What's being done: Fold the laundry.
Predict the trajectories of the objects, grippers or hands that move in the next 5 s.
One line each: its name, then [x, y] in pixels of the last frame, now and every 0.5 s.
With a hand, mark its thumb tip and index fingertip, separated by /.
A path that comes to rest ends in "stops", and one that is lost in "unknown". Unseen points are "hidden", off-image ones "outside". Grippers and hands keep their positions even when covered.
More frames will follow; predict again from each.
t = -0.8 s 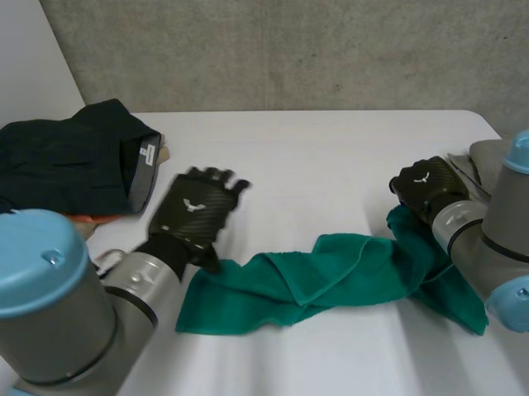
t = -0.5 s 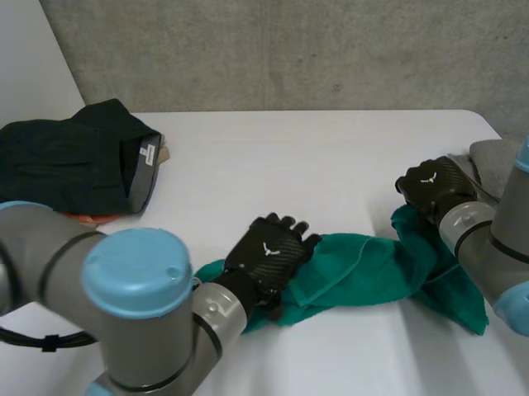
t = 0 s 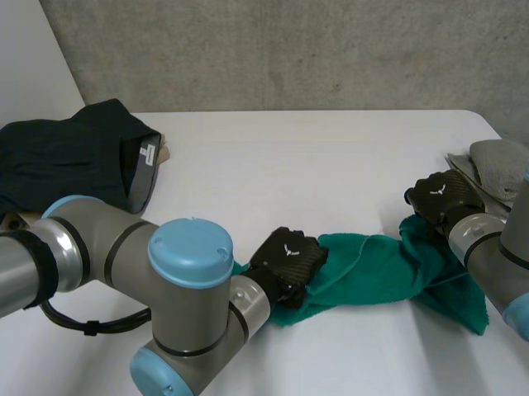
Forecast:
green towel: [341, 280] [332, 266] [323, 243] [313, 220] [311, 200] [316, 190] [308, 177] [316, 71] [323, 148] [329, 193] [318, 189]
left robot hand: [298, 303]/[319, 266] [197, 221]/[208, 198] [179, 209]/[187, 188] [162, 197]/[165, 178] [147, 167]/[147, 150] [138, 140]/[135, 123] [132, 213]/[132, 195] outside [173, 236]/[175, 158] [214, 240]/[214, 162] [196, 198]/[197, 138]
right robot hand: [428, 224]/[413, 211] [438, 233]/[410, 211] [421, 234]/[396, 197] [403, 235]/[382, 182] [390, 247]/[375, 199] [401, 255]/[392, 235] [463, 196]/[445, 173] outside [388, 198]/[367, 183] [362, 182]/[337, 159] [379, 158]/[357, 136]

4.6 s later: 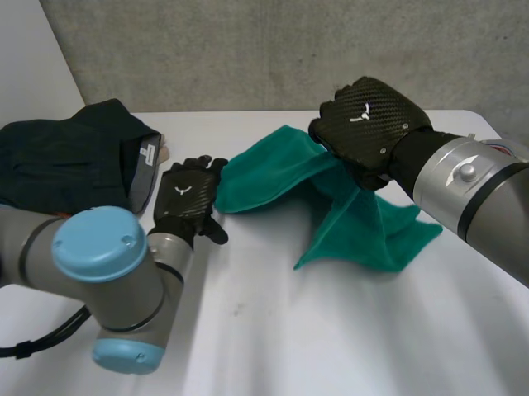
green towel: [331, 198] [314, 186] [298, 174] [277, 107] [213, 139] [182, 141] [163, 143] [158, 143] [204, 146] [283, 154] [308, 192]
left robot hand: [224, 241]/[224, 163] [189, 188]/[190, 132] [154, 135]/[156, 101] [93, 10]/[96, 0] [107, 89]/[116, 73] outside outside outside outside [128, 81]/[139, 63] [122, 155]/[135, 136]
right robot hand: [355, 178]/[329, 153] [384, 153]/[364, 132] [413, 128]/[399, 110] [460, 31]/[457, 12] [420, 98]/[410, 74] [331, 181]/[323, 158] [308, 229]/[292, 184] [294, 230]/[282, 194] [340, 181]/[334, 162] [443, 108]/[435, 90] [488, 138]/[473, 121]

